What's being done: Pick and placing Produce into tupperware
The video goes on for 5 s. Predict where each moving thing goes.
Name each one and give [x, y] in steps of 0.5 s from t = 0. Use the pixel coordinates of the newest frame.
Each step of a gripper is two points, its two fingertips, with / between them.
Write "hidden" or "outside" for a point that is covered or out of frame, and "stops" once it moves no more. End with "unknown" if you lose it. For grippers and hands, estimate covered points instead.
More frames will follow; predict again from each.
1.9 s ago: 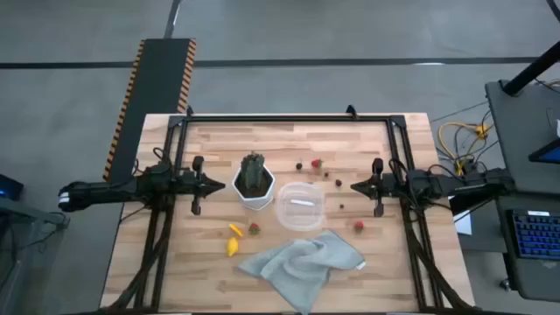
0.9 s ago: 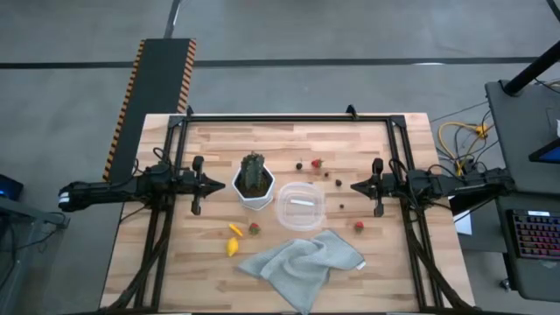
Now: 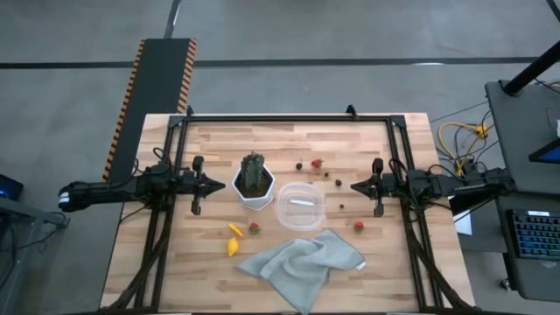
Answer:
robot's right gripper: [350, 186]/[350, 186] [350, 186]/[350, 186] [350, 186]/[350, 186] [350, 186]/[350, 186] [350, 186]/[350, 186] [350, 182]/[350, 181] [346, 179]/[349, 168] [337, 167]/[341, 157] [328, 163]/[330, 154] [323, 164]/[323, 155] [325, 163]/[325, 154]

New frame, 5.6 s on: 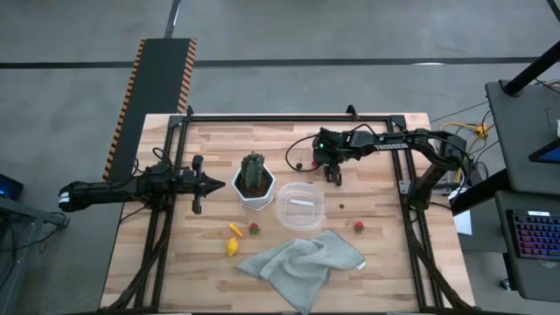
red strawberry: [317, 164] [317, 164] [317, 164] [317, 164] [317, 164] hidden hidden [316, 164] [312, 187] [311, 191] [310, 195]
robot's right gripper: [323, 168]/[323, 159] [323, 169]/[323, 159] [323, 168]/[323, 161] [322, 167]/[322, 162] [321, 164]/[321, 162] [326, 161]/[326, 161] [326, 153]/[326, 153] [322, 167]/[322, 167] [317, 188]/[317, 188] [315, 194]/[315, 194] [314, 199]/[314, 199]

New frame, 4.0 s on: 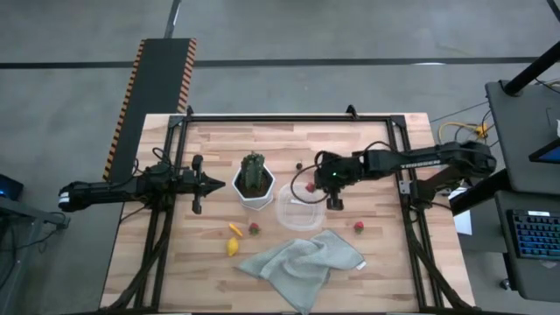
red strawberry: [312, 187] [311, 191] [310, 195] [310, 199] stops
robot's right gripper: [317, 188]/[317, 188] [315, 194]/[315, 194] [314, 199]/[314, 199] [314, 199]/[314, 199] [314, 200]/[314, 199] [314, 201]/[313, 196] [309, 186]/[308, 180] [323, 172]/[323, 167] [324, 175]/[324, 168] stops

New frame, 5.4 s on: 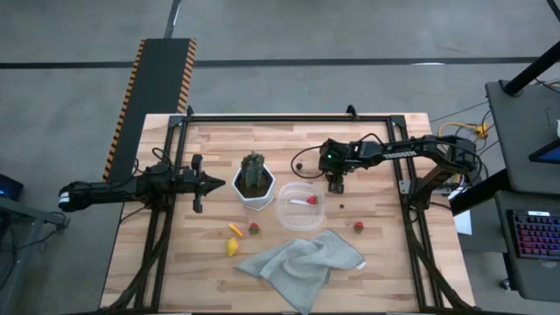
small dark berry: hidden hidden hidden hidden hidden hidden hidden [321, 171] [317, 180] [311, 191] hidden
robot's right gripper: [326, 178]/[326, 170] [325, 177]/[326, 170] [325, 179]/[326, 173] [326, 179]/[327, 173] [327, 179]/[327, 174] [327, 178]/[327, 176] [329, 175]/[329, 173] [324, 170]/[324, 168] [315, 181]/[315, 179] [312, 195]/[312, 193] [307, 200]/[306, 198]

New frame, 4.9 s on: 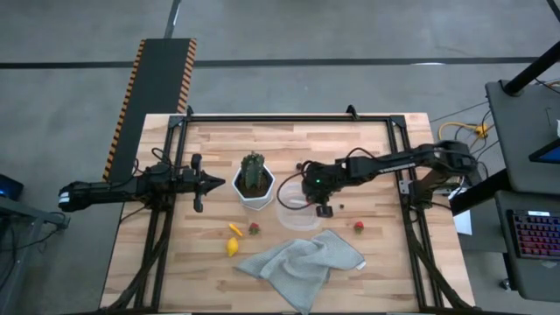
robot's right gripper: [308, 199]/[307, 197] [304, 194]/[304, 193] [305, 192]/[305, 189] [305, 191]/[305, 187] [303, 180]/[302, 176] [330, 170]/[330, 164] [321, 168]/[322, 162] [309, 163]/[309, 155] [303, 166]/[302, 155] [301, 170]/[299, 160] [300, 171]/[298, 160]

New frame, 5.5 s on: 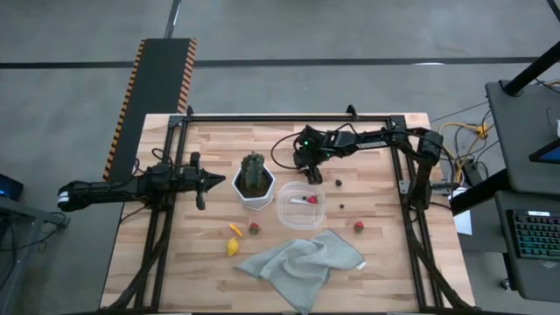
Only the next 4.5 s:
robot's right gripper: [299, 173]/[297, 163] [298, 174]/[296, 165] [301, 171]/[299, 162] [301, 172]/[299, 162] [301, 170]/[300, 164] [301, 168]/[300, 166] [301, 167]/[301, 167] [301, 164]/[301, 164] [303, 158]/[303, 158] [306, 169]/[306, 169]

